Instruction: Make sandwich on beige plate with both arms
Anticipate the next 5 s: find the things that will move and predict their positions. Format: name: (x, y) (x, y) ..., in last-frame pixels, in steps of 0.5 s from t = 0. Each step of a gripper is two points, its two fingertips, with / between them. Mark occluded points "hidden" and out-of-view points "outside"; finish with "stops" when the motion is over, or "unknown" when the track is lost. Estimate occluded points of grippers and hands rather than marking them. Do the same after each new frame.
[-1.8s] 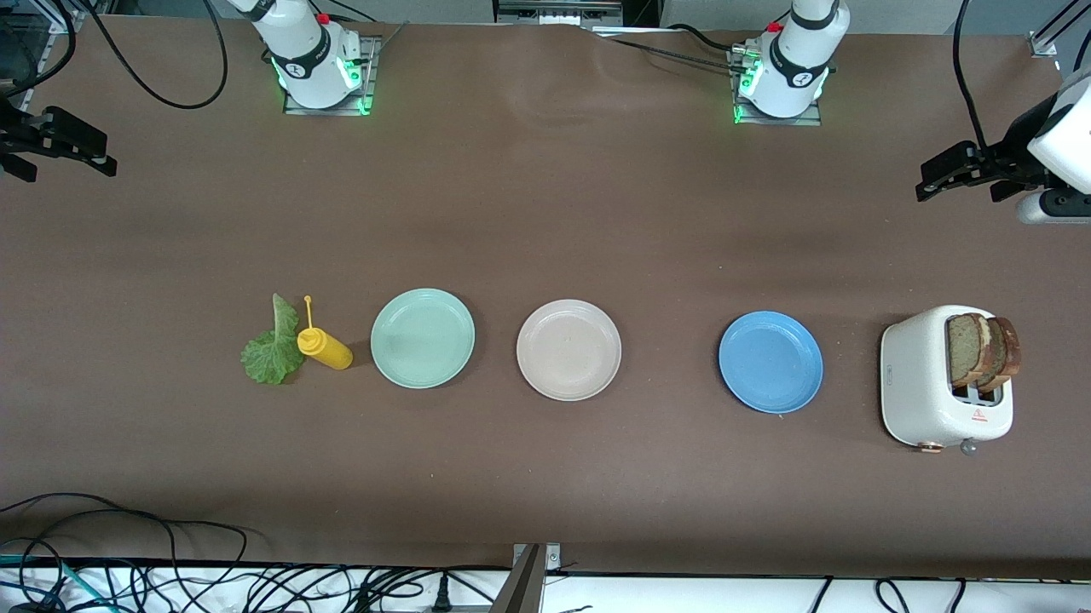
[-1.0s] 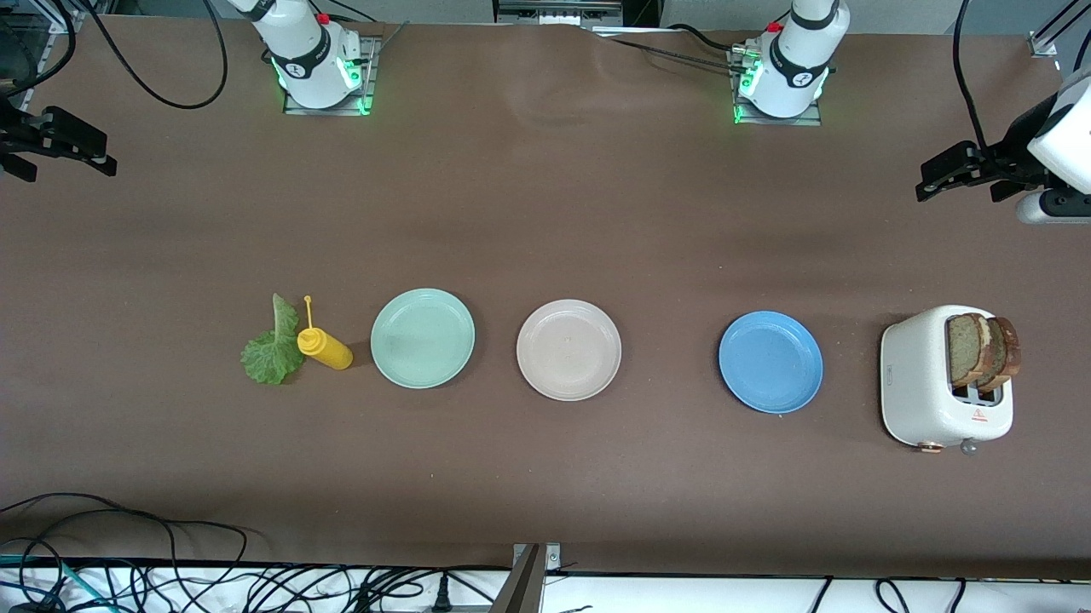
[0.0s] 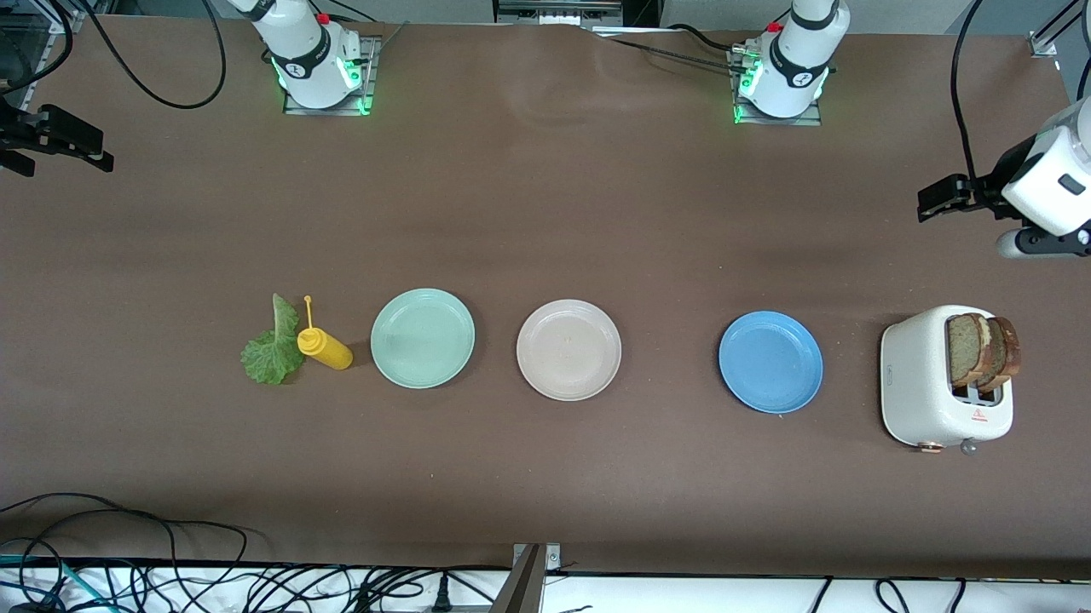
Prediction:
robot's left gripper: (922, 214)/(992, 212) (916, 245)/(984, 243) (931, 264)/(998, 266) (933, 290)/(996, 297) (942, 306)/(1003, 315) (949, 317)/(1010, 325) (948, 334)/(1008, 342) (946, 343)/(1004, 350) (946, 349)/(1004, 356) (938, 351)/(996, 357) (931, 355)/(986, 360)

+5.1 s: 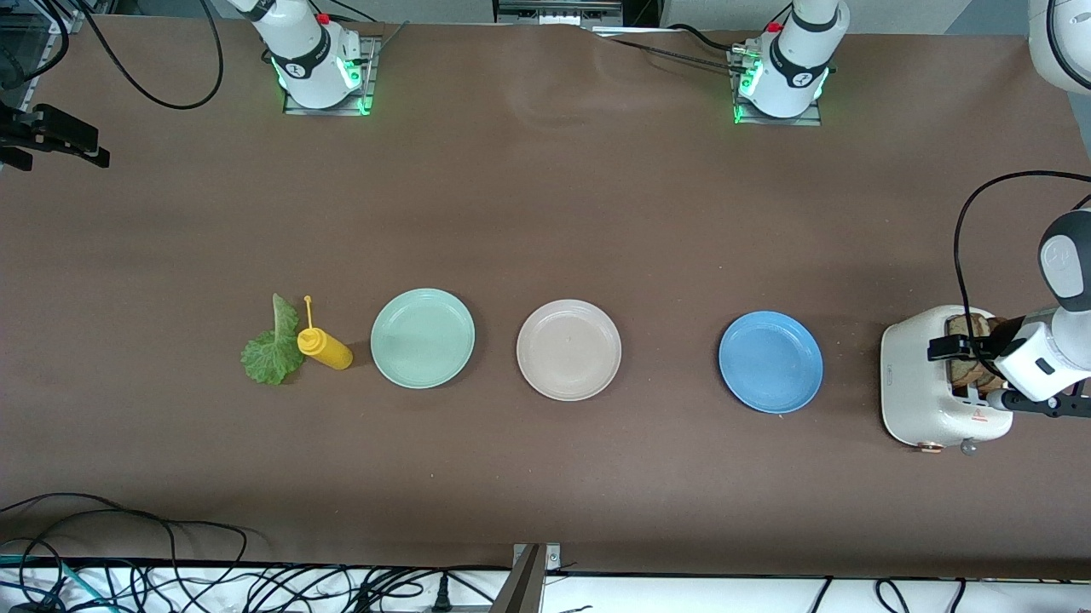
light brown bread slice: (961, 351) (961, 351) (961, 351) (965, 351) (970, 351) (979, 351) (958, 347) (921, 344) (861, 343) (771, 341) (701, 343)
robot's left gripper: (931, 355)/(985, 360) (936, 354)/(976, 358) (958, 352)/(979, 355) (963, 353)/(971, 354) (983, 350)/(990, 351) (991, 348)/(998, 348) (984, 343)/(990, 344) (935, 342)/(941, 342) (884, 342)/(888, 342) (790, 342)/(793, 341) (720, 333)/(723, 332)
robot's right gripper: (32, 163)/(104, 161) (32, 163)/(104, 161) (32, 163)/(104, 161) (32, 163)/(104, 161) (32, 163)/(104, 160) (32, 163)/(104, 161) (32, 177)/(100, 177) (26, 179)/(95, 180) (28, 187)/(97, 187) (35, 192)/(104, 192) (37, 193)/(106, 192)

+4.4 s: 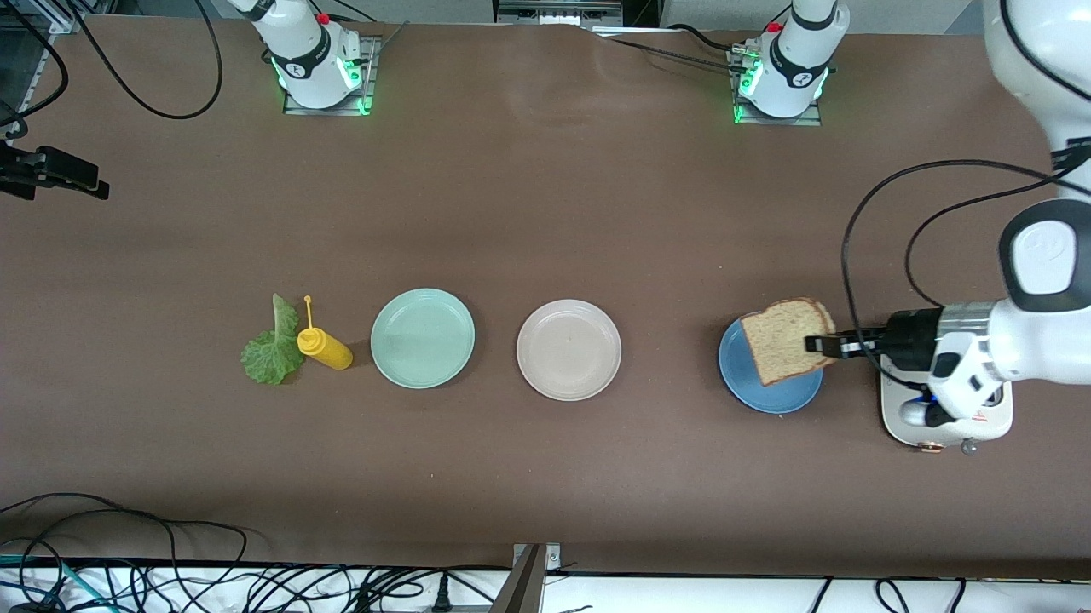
light brown bread slice: (788, 341) (717, 342) (647, 344) (586, 353) (565, 356) (561, 356) (562, 353) stops
robot's left gripper: (806, 342)/(809, 341) (744, 337)/(747, 336) (663, 347)/(666, 346) (599, 354)/(602, 353) (580, 358)/(582, 356) (574, 354)/(576, 352) (570, 357)/(582, 349) (589, 370)/(614, 355) (605, 377)/(632, 364) (639, 381)/(671, 370) (697, 363)/(737, 357)
robot's right gripper: (34, 192)/(103, 192) (37, 193)/(106, 192) (38, 193)/(106, 193) (41, 194)/(109, 193) (62, 198)/(130, 194) (60, 198)/(128, 194) (65, 201)/(132, 197) (90, 205)/(157, 197) (112, 221)/(176, 213) (125, 262)/(185, 257) (179, 299)/(230, 296)

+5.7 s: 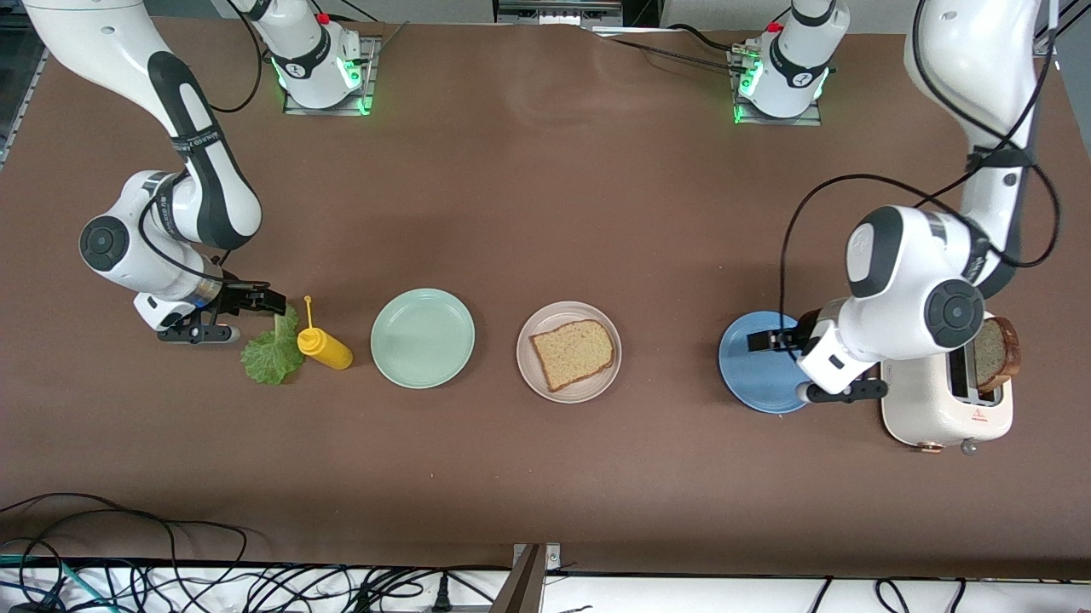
green lettuce leaf: (273, 347) (273, 348) (266, 355) (237, 361) (236, 348) (327, 334) (448, 338) (516, 346) (548, 352) (559, 354) (563, 354)
robot's left gripper: (752, 344)/(800, 342) (790, 325)/(844, 323) (809, 320)/(865, 319) (821, 315)/(878, 316) (833, 307)/(891, 310) (848, 302)/(908, 305) (856, 302)/(918, 304) (872, 283)/(937, 286) (879, 265)/(945, 269) (896, 244)/(964, 248) (902, 229)/(970, 234)
robot's right gripper: (236, 311)/(278, 311) (257, 310)/(284, 308) (267, 314)/(269, 314) (230, 320)/(231, 320) (212, 291)/(214, 291) (329, 276)/(331, 276) (469, 291)/(470, 292) (551, 312)/(552, 313) (587, 329)/(587, 330) (590, 333)/(601, 345) (532, 312)/(567, 340)

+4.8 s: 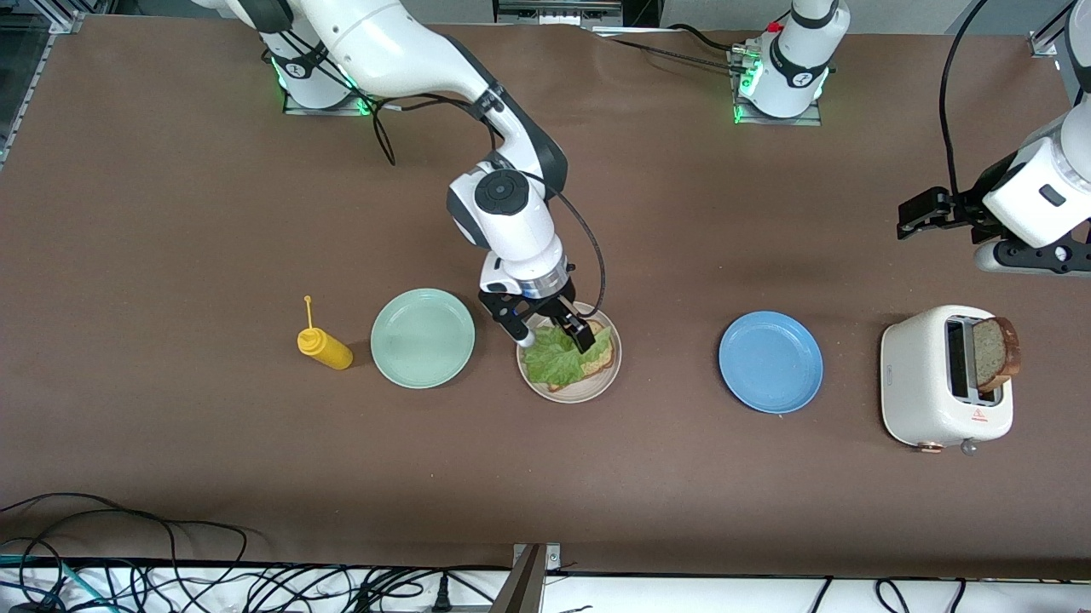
robot's left gripper: (901, 232)/(969, 236) (908, 233)/(976, 237) (937, 260)/(1003, 266) (951, 286)/(1018, 291) (958, 291)/(1024, 296) (977, 317)/(1042, 324) (981, 341)/(1043, 350) (977, 356)/(1036, 364) (977, 357)/(1024, 364) (984, 359)/(1004, 362) (1000, 359)/(1008, 360)
robot's right gripper: (560, 326)/(584, 351) (479, 301)/(522, 326) (369, 297)/(424, 311) (242, 298)/(300, 295) (181, 287)/(227, 268) (199, 313)/(232, 284) (233, 343)/(257, 306) (279, 367)/(299, 325) (305, 374)/(323, 330) (324, 371)/(339, 328) (336, 360)/(342, 343)

